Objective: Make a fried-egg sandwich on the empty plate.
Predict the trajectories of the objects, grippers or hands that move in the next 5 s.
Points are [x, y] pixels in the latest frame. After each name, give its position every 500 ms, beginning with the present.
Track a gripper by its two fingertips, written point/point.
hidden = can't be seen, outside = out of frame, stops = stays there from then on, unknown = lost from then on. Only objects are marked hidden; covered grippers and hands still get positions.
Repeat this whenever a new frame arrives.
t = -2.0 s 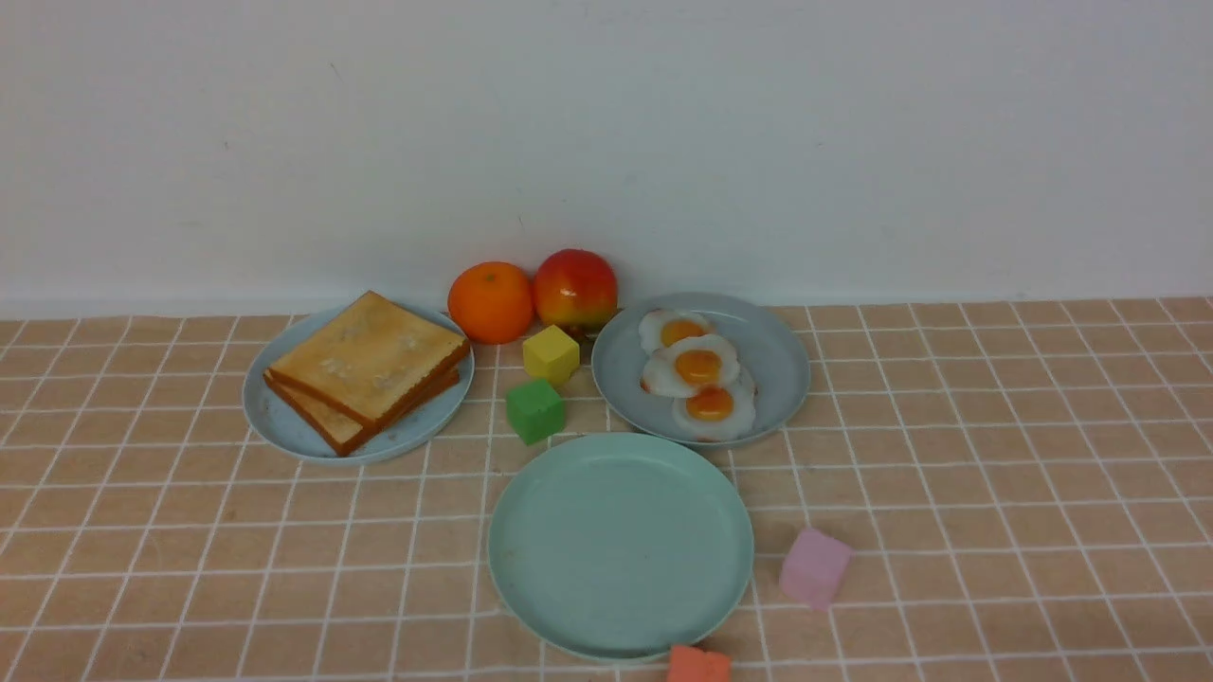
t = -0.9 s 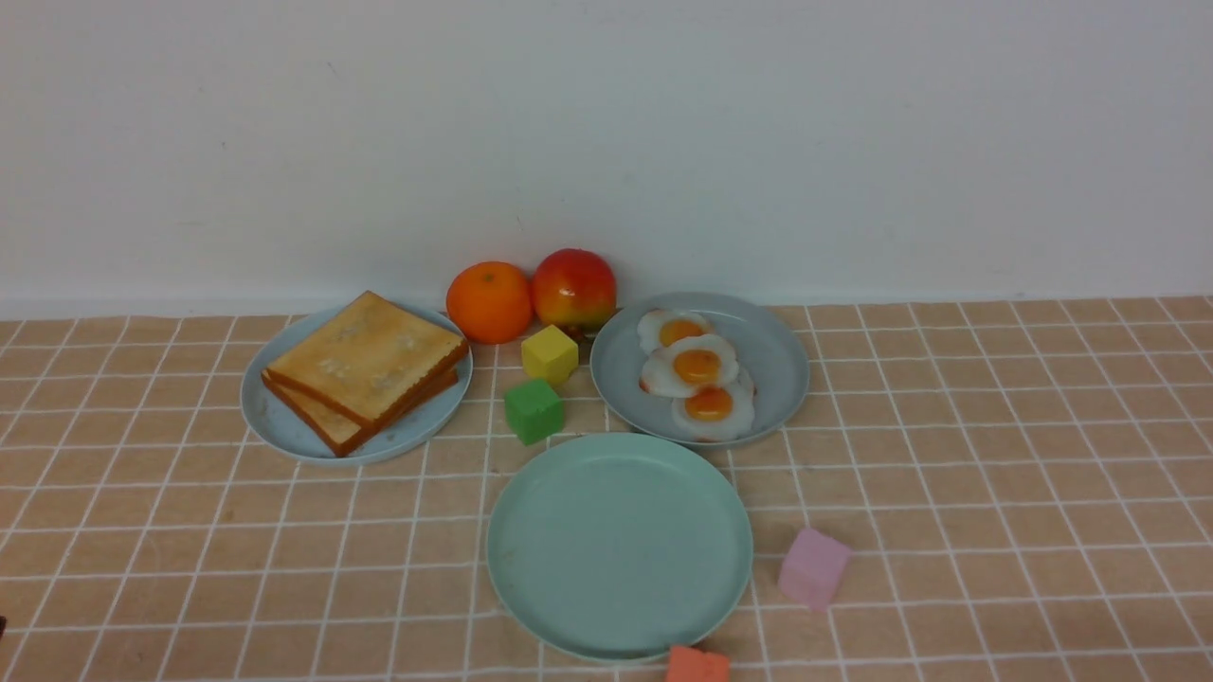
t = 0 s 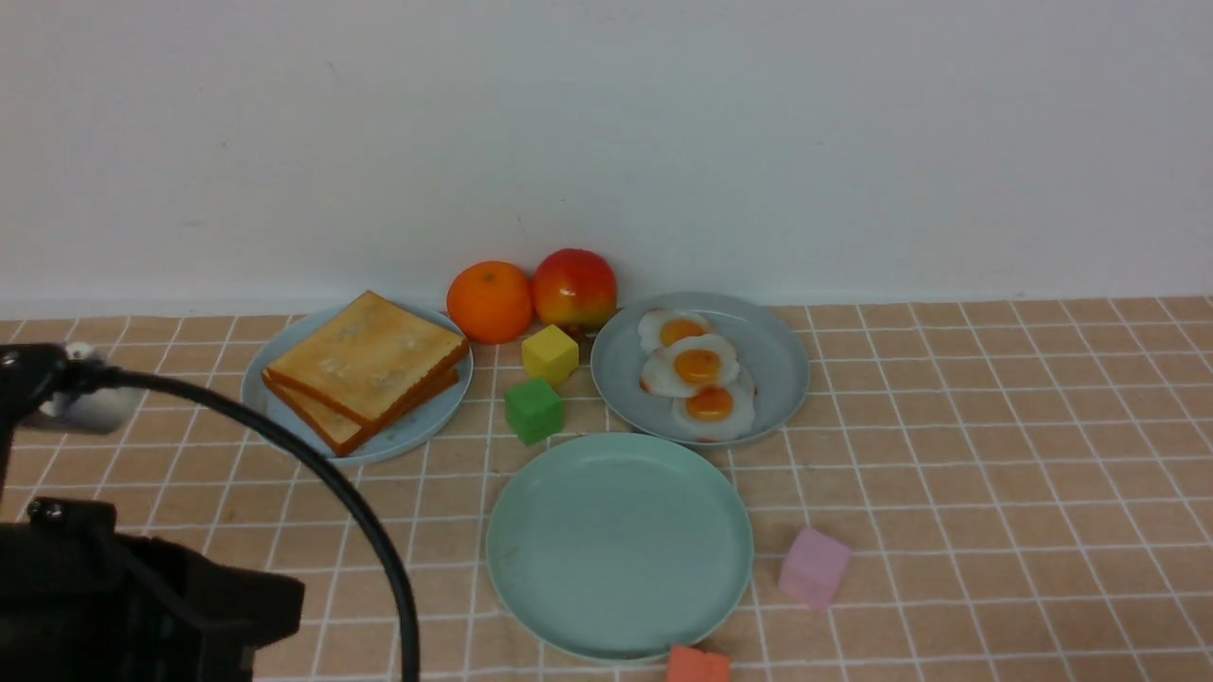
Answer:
toast slice: [368, 360] [368, 360] [368, 360] [368, 360] [396, 377] [538, 460] [620, 518] [618, 535] stops
robot's left gripper: [285, 603]/[285, 603] [356, 480]/[356, 480] [402, 367]/[413, 373] [381, 371]/[419, 401] [395, 378]/[406, 386] [593, 477]/[604, 491] [629, 554]/[637, 569] [630, 482]/[687, 535] [442, 438]/[442, 438] [328, 499]/[328, 499] [328, 494]/[328, 494]
robot's right gripper: outside outside outside outside outside outside outside [1211, 522]/outside [915, 353]/[940, 357] [751, 337]/[785, 344] [713, 329]/[747, 338]

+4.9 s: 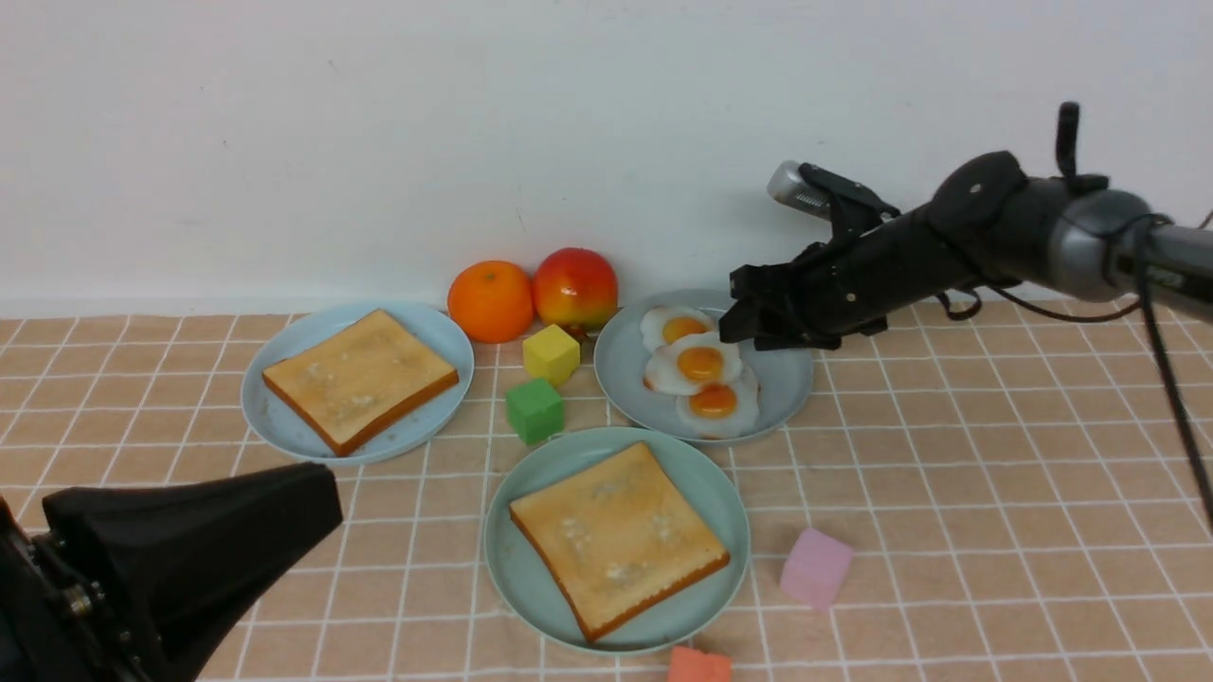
fried egg: [690, 366] [690, 366] [690, 366] [688, 357] [674, 366] [588, 494] [597, 509] [607, 524] stops
robot's left gripper: [327, 493]/[327, 493] [329, 495]/[329, 495] [336, 498]/[336, 498] [337, 544]/[337, 544] [303, 601]/[304, 602] [294, 611]/[296, 612] [292, 613]/[295, 616] [368, 573]/[373, 575] [359, 381]/[359, 381] [341, 400]/[372, 423] [347, 410]/[370, 428]
robot's right gripper: [720, 330]/[752, 338] [702, 327]/[736, 338] [703, 339]/[723, 345] [704, 313]/[712, 316] [678, 327]/[687, 330] [592, 431]/[601, 434] [622, 475]/[661, 486] [830, 378]/[850, 374] [1051, 460]/[1053, 460] [1144, 508]/[1147, 506] [1138, 510]/[1141, 509]

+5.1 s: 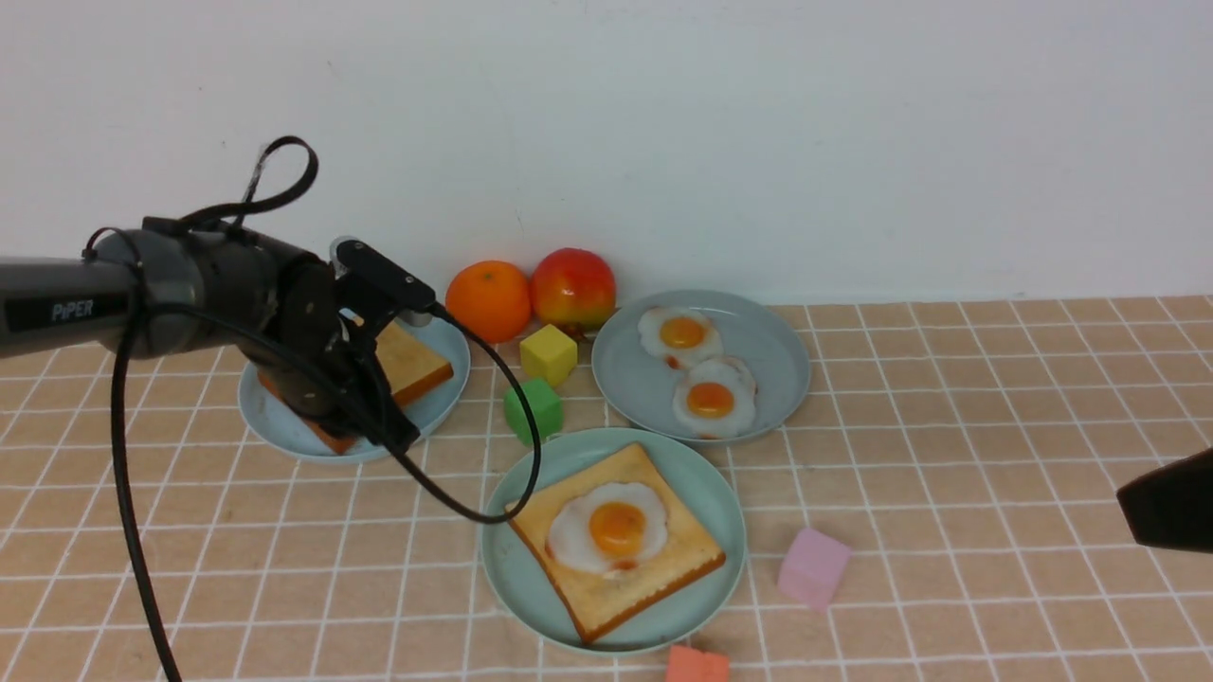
toast slice: [356, 377] [495, 355] [607, 470] [625, 512] [622, 524] stops
robot's left gripper: [353, 417]/[364, 425] [421, 350]/[427, 354] [606, 526]/[610, 532] [610, 566]/[613, 572] [605, 561]/[621, 587] [612, 540]/[645, 585] [525, 376]/[525, 376] [337, 568]/[337, 568] [341, 592]/[341, 592] stops
robot's right gripper: [1135, 511]/[1139, 510] [1172, 514]/[1176, 512] outside outside outside outside outside outside outside outside outside

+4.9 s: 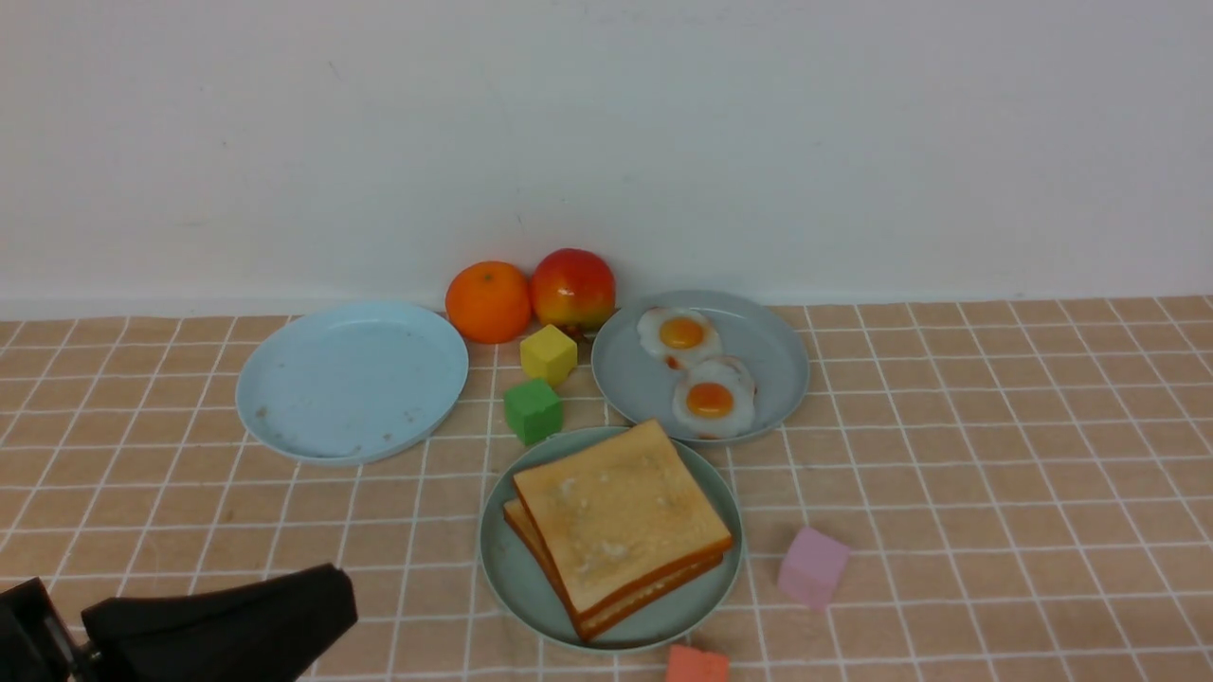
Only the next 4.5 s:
robot's left gripper: [342, 595]/[342, 595] [342, 595]/[342, 595] [342, 595]/[342, 595] [342, 595]/[342, 595] [339, 589]/[340, 591] outside outside stops

